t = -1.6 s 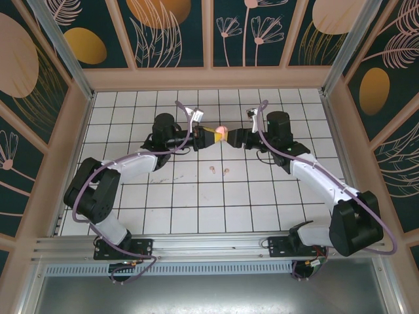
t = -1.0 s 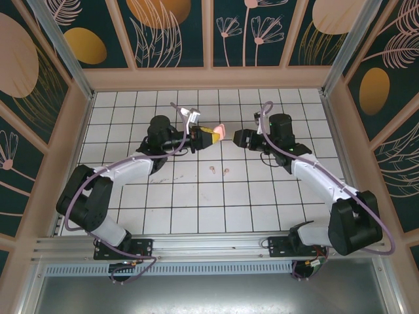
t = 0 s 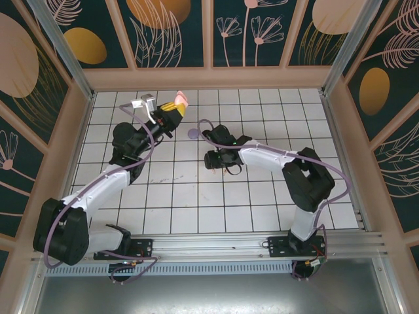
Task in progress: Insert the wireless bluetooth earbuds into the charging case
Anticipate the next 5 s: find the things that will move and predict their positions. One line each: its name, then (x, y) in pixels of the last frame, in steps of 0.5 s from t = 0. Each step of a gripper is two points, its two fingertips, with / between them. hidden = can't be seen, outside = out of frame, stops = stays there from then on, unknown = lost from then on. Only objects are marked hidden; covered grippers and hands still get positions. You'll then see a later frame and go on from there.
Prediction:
pink charging case: (181, 100) (189, 108) (196, 115) (204, 123) (205, 123) (206, 123) (209, 122) (215, 121) (223, 129) (223, 138) (218, 144)
robot's left gripper: (180, 103)/(182, 105) (187, 113)/(188, 114) (199, 126)/(200, 127) (203, 125)/(203, 127) (205, 126)/(205, 128) (206, 125)/(206, 127) (207, 124)/(208, 127) (207, 125)/(212, 131) (208, 118)/(214, 129) (208, 137)/(212, 145) (212, 140)/(215, 147)
robot's right gripper: (210, 163)/(220, 161) (214, 147)/(224, 146) (220, 120)/(227, 119) (212, 125)/(218, 124) (211, 124)/(215, 123) (213, 123)/(213, 123) (214, 122)/(214, 122) (222, 122)/(222, 122) (231, 129)/(231, 129) (230, 138)/(230, 137) (223, 143)/(223, 143)

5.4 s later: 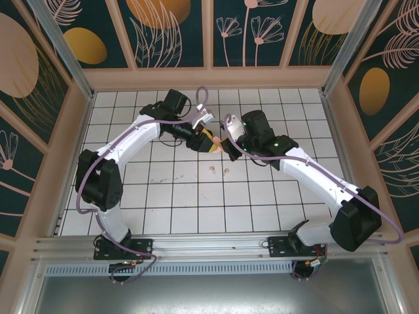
pink charging case: (217, 145) (217, 145) (217, 146) (211, 138) (202, 129) (189, 121) (176, 113) (172, 110) stops
robot's left gripper: (214, 142)/(216, 148) (215, 145)/(216, 149) (216, 147)/(216, 149) (211, 139)/(212, 141) (201, 129)/(203, 131) (185, 115)/(188, 118) (174, 113)/(177, 116) stops
robot's right gripper: (222, 143)/(222, 143) (222, 143)/(222, 143) (221, 144)/(226, 140) (229, 135)/(241, 128) (234, 150)/(248, 148) (217, 159)/(230, 158) (208, 166)/(219, 163) (208, 168)/(217, 165) (208, 168)/(215, 165) stops

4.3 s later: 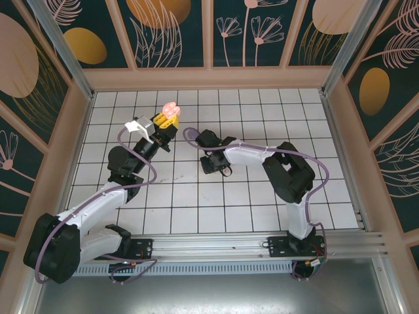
pink charging case: (171, 110) (172, 111) (174, 113) (177, 116) (187, 122) (197, 129) (203, 132) (203, 132) stops
robot's left gripper: (172, 113)/(176, 116) (172, 114)/(176, 116) (173, 114)/(176, 116) (178, 118)/(181, 121) (188, 128)/(191, 131) (202, 133)/(203, 138) (202, 134)/(204, 138) stops
robot's right gripper: (208, 168)/(215, 166) (209, 168)/(214, 167) (211, 167)/(213, 166) (214, 140)/(217, 140) (220, 109)/(224, 108) (206, 116)/(209, 115) (201, 124)/(203, 123) (200, 127)/(202, 126) (200, 128)/(202, 127) stops

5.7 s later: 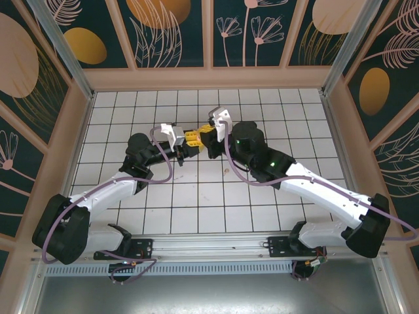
pink charging case: (204, 135) (204, 135) (202, 130) (201, 128) (198, 125) (195, 124) (191, 124) stops
pink earbud: hidden hidden hidden (199, 132) (198, 128) (194, 128) (190, 127) stops
robot's left gripper: (204, 137)/(205, 141) (203, 136)/(205, 140) (202, 133)/(204, 137) (201, 131)/(203, 135) (198, 127)/(201, 132) (190, 126)/(193, 130) stops
robot's right gripper: (201, 131)/(202, 130) (197, 132)/(204, 128) (195, 132)/(211, 123) (202, 119)/(221, 111) (225, 111)/(243, 111) (232, 155)/(244, 159) (230, 163)/(237, 167) (223, 164)/(230, 167) (224, 167)/(230, 170) (221, 169)/(228, 172) (220, 169)/(227, 172)

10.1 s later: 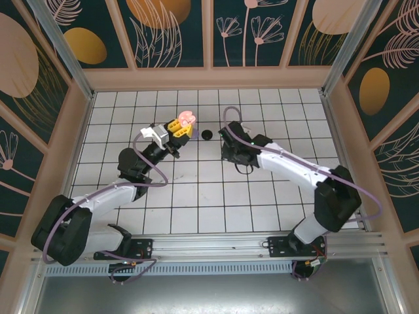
pink charging case: (187, 119) (189, 120) (197, 124) (204, 123) (207, 122) stops
pink earbud: (186, 122) (188, 123) (195, 127) (202, 126) (205, 125) stops
robot's left gripper: (187, 121)/(190, 125) (190, 121)/(192, 125) (196, 127)/(199, 131) (205, 124)/(207, 127) stops
robot's right gripper: (229, 153)/(232, 154) (238, 124)/(242, 125) (233, 104)/(236, 105) (214, 107)/(218, 107) (214, 112)/(218, 111) (214, 113)/(218, 112) (212, 115)/(215, 115) stops

